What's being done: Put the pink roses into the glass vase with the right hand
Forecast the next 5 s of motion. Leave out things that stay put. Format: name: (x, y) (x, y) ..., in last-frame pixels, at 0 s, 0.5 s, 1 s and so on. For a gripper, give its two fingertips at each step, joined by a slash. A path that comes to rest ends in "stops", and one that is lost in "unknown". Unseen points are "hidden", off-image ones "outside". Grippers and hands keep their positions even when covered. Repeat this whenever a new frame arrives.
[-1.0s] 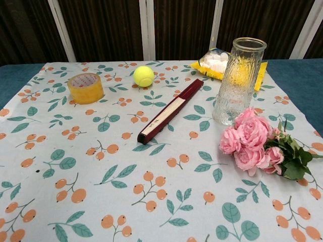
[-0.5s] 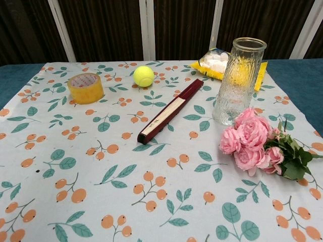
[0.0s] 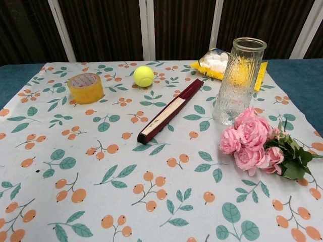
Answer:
pink rose bouquet: (263, 145) (263, 145) (263, 146) (270, 156) (280, 116) hidden (290, 6) (272, 7) (258, 10) (261, 12) (262, 18)
orange-tipped robot gripper: outside (279, 89)/(318, 154) (240, 108)/(274, 169) (240, 130)/(261, 165) (257, 92)/(275, 129) outside outside outside outside outside outside

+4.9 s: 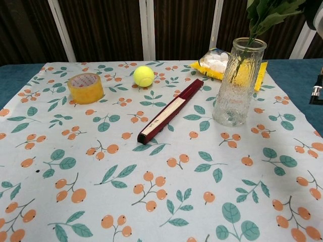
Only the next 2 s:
pink rose bouquet: (262, 16) (259, 23) (257, 26) (255, 26) (255, 27)
orange-tipped robot gripper: outside (256, 0)/(258, 0) (252, 0)/(246, 4) (260, 0)/(250, 16) (296, 8)/(289, 50)

